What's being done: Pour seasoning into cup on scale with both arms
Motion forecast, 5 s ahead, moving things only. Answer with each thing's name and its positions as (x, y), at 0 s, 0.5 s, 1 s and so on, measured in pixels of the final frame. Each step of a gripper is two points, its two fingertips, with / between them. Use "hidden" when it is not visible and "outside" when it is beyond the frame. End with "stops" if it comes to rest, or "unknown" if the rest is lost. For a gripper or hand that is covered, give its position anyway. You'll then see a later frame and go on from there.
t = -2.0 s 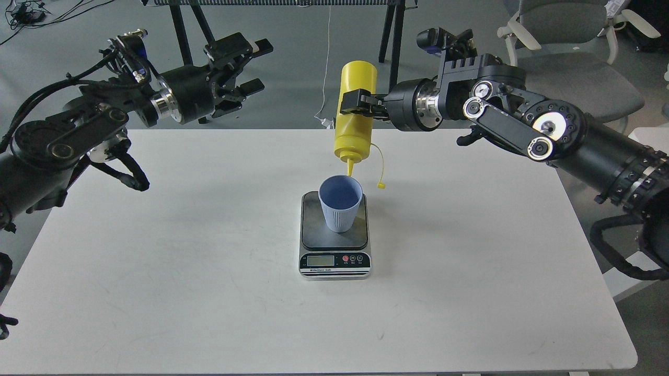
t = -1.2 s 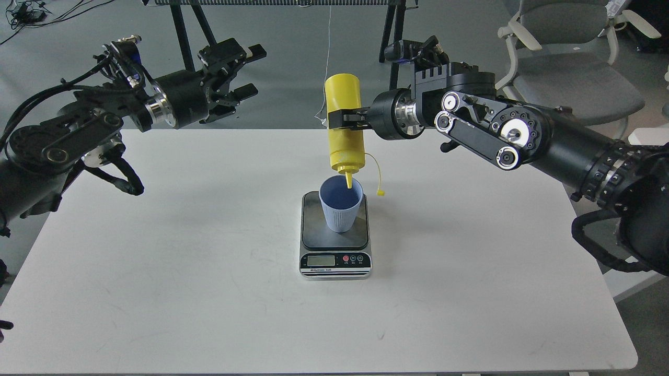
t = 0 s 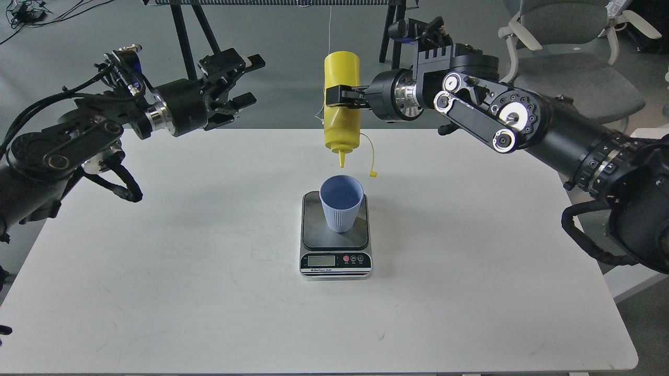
yellow squeeze bottle: (342, 103) (420, 101) (497, 98) (522, 136) (492, 169) (463, 194) (442, 203) (443, 212) (466, 217) stops
robot's left gripper: (263, 63)/(255, 97) (262, 68)/(254, 101) (272, 74)/(262, 106) (276, 89)/(264, 120) (280, 92)/(268, 122) (280, 98)/(268, 127) (275, 109)/(262, 137) (280, 111)/(266, 138) (282, 113)/(268, 140) stops
robot's right gripper: (334, 107)/(341, 107) (419, 30)/(422, 36) (519, 53)/(516, 61) (523, 131)/(517, 137) (490, 167)/(484, 172) (465, 189)/(458, 192) (435, 198)/(428, 201) (445, 211)/(436, 214) (469, 213)/(460, 216) (476, 213)/(461, 218) (481, 212)/(458, 220)

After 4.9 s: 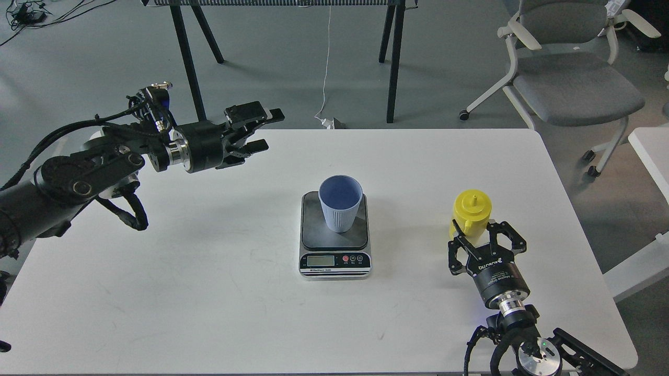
yellow squeeze bottle: (470, 217) (471, 214) (471, 218) (477, 222) (481, 224) (483, 226) stops
robot's left gripper: (283, 117)/(268, 144) (283, 117)/(268, 144) (282, 118)/(268, 145) (283, 118)/(268, 144) (284, 120)/(269, 146) (286, 121)/(270, 147) (285, 122)/(270, 148) (286, 122)/(270, 148) (289, 124)/(274, 150) (291, 124)/(276, 150) (294, 108)/(279, 135)
robot's right gripper: (480, 212)/(458, 219) (485, 211)/(457, 221) (491, 212)/(454, 224) (497, 214)/(453, 229) (502, 221)/(458, 236) (503, 224)/(459, 240) (509, 232)/(465, 248) (511, 238)/(467, 254) (541, 244)/(493, 263) (640, 205)/(583, 231) outside/(605, 67)

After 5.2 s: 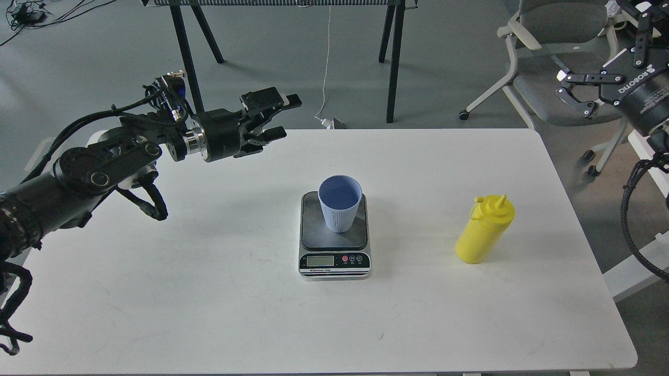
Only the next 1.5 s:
robot's left gripper: (299, 104)/(285, 131) (290, 81)/(278, 111) (268, 10)/(267, 51) outside/(288, 0)
robot's right gripper: outside/(565, 52) (515, 22)/(477, 72) (502, 25)/(466, 72) (543, 41)/(501, 83)

